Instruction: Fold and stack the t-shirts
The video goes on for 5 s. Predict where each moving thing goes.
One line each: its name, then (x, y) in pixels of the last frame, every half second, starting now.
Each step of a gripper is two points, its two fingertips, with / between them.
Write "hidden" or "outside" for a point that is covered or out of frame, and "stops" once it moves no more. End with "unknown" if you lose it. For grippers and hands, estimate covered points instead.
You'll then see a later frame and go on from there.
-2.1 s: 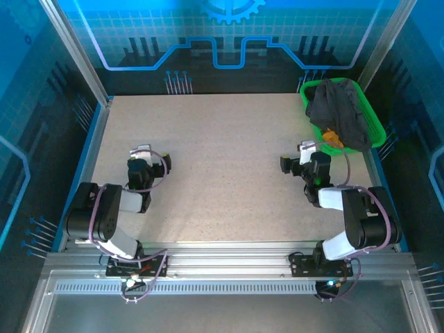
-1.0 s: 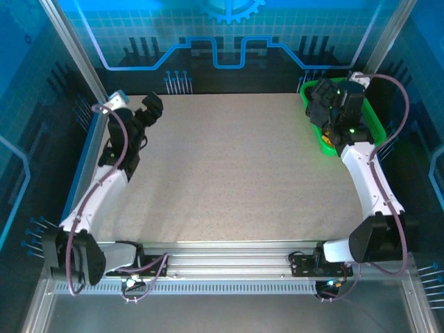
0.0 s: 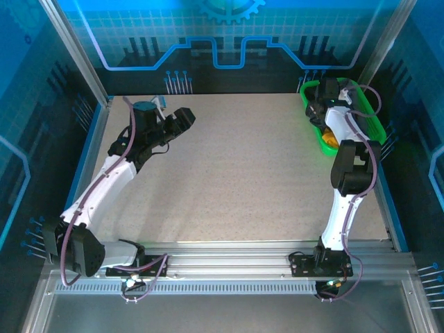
dark grey t-shirt: (338, 111) (336, 109) (326, 90) (252, 103) (197, 134) (196, 154) stops
robot's left gripper: (179, 126)/(192, 116) (181, 126)/(194, 117) (184, 126)/(196, 117) (173, 129)/(187, 118) (138, 141)/(154, 127) (144, 180)/(157, 164) (150, 197)/(157, 185) (174, 200)/(183, 189) (160, 188)/(169, 176) (166, 199)/(174, 190) (168, 204)/(173, 200)
robot's right gripper: (322, 112)/(323, 112) (324, 92)/(325, 93) (323, 37)/(324, 37) outside (241, 103)/(247, 107) (262, 144)/(273, 150) (259, 158)/(269, 164) (258, 159)/(267, 165) (259, 160)/(267, 165) (254, 162)/(262, 167) (254, 162)/(262, 167)

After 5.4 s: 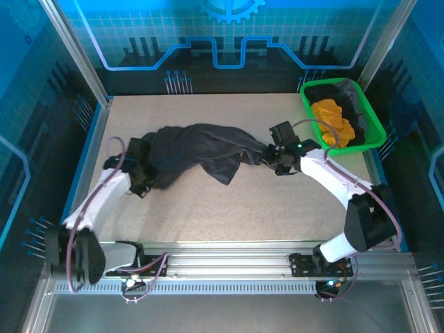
dark grey t-shirt: (194, 151) (194, 154) (193, 157) (201, 140) (191, 94) (206, 125) (222, 155) (222, 155) (221, 149) (210, 130) (185, 110)
robot's left gripper: (151, 185)/(151, 185) (122, 164)/(123, 164) (123, 168)/(123, 168) (132, 123)/(132, 123) (98, 53)/(98, 53) (146, 181)/(146, 181) (151, 187)/(151, 187) (151, 185)/(151, 185) (152, 183)/(152, 183) (133, 93)/(133, 93) (62, 36)/(62, 35)
robot's right gripper: (263, 160)/(272, 165) (259, 157)/(266, 165) (250, 159)/(252, 161) (259, 97)/(260, 97) (284, 53)/(284, 53) (285, 150)/(294, 157) (291, 175)/(304, 185) (281, 200)/(292, 211) (282, 188)/(282, 189) (272, 96)/(273, 97) (312, 65)/(313, 66)

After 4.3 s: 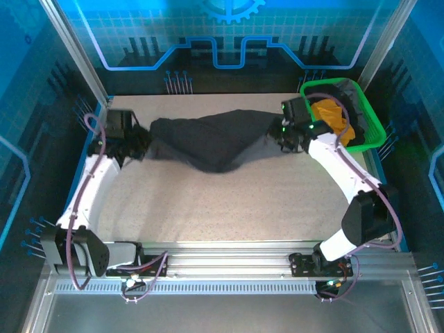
dark grey t-shirt: (219, 139) (195, 118) (185, 117) (191, 96) (201, 76) (220, 134) (219, 136) (218, 139) (218, 139) (215, 146) (214, 149)
robot's left gripper: (149, 141)/(149, 140) (93, 61)/(93, 61) (92, 28)/(92, 28) (96, 20)/(96, 20) (116, 91)/(116, 91) (169, 190)/(174, 174) (154, 177)/(156, 173) (155, 199)/(159, 191) (170, 200)/(173, 195) (162, 214)/(162, 214) (158, 217)/(158, 217)
robot's right gripper: (270, 135)/(271, 136) (298, 72)/(298, 73) (282, 63)/(283, 64) (273, 37)/(273, 37) (304, 76)/(304, 77) (296, 160)/(307, 170) (286, 168)/(292, 171) (293, 173)/(299, 178) (294, 173)/(301, 178) (300, 175)/(307, 180) (300, 183)/(306, 188)

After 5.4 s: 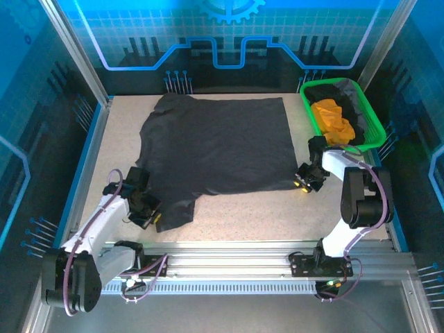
dark grey t-shirt: (214, 151) (211, 156) (211, 155) (212, 149) (212, 144) (211, 142) (211, 142) (210, 142) (210, 142) (211, 140) (212, 143)
robot's left gripper: (157, 218)/(157, 218) (152, 218)/(152, 218) (149, 218)/(149, 217) (148, 160)/(148, 159) (147, 148)/(147, 148) (147, 144)/(147, 144) (145, 142)/(151, 136) (129, 181)/(137, 169) (137, 184)/(140, 176) (136, 174)/(136, 174) (132, 181)/(133, 181)
robot's right gripper: (298, 184)/(302, 188) (303, 181)/(303, 181) (303, 194)/(304, 194) (296, 160)/(296, 161) (292, 153)/(292, 153) (293, 153)/(293, 153) (288, 146)/(291, 149) (290, 154)/(301, 164) (286, 165)/(294, 173) (293, 165)/(293, 165) (300, 169)/(301, 169)

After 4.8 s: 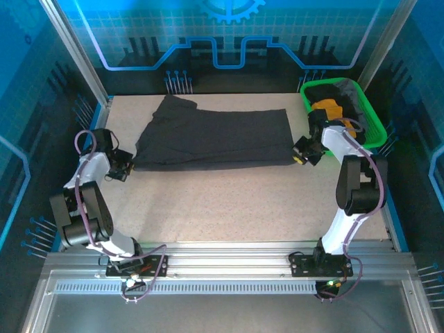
dark grey t-shirt: (211, 138) (213, 151) (216, 163) stops
robot's left gripper: (130, 168)/(130, 168) (135, 202)/(135, 202) (136, 196)/(143, 183) (171, 198)/(174, 186) (171, 201)/(174, 188) (173, 202)/(174, 193) (172, 198)/(175, 187) (173, 199)/(175, 189) (175, 188)/(175, 188) (186, 164)/(186, 164) (197, 162)/(198, 162)
robot's right gripper: (298, 160)/(298, 161) (303, 196)/(304, 197) (295, 173)/(307, 181) (253, 160)/(264, 166) (252, 159)/(262, 164) (244, 154)/(254, 159) (245, 156)/(254, 161) stops

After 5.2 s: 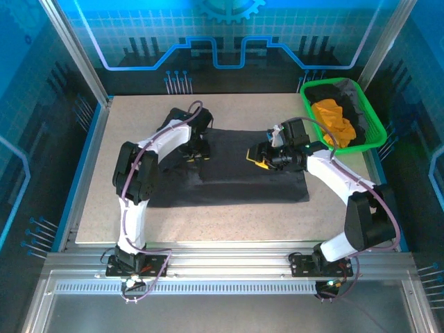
robot's left gripper: (193, 160)/(204, 158) (157, 175)/(167, 161) (165, 172)/(171, 160) (163, 154)/(166, 147) (156, 152)/(159, 145) (186, 159)/(191, 154) (187, 159)/(194, 156) (192, 162)/(195, 162) (196, 160)/(196, 160) (191, 155)/(202, 152) (164, 174)/(169, 170)
robot's right gripper: (247, 157)/(256, 162) (233, 158)/(241, 162) (229, 158)/(238, 162) (230, 159)/(239, 163) (244, 163)/(251, 167) (244, 158)/(251, 160) (242, 156)/(249, 158) (242, 156)/(249, 158) (242, 158)/(249, 160) (242, 160)/(250, 162) (270, 176)/(275, 178)

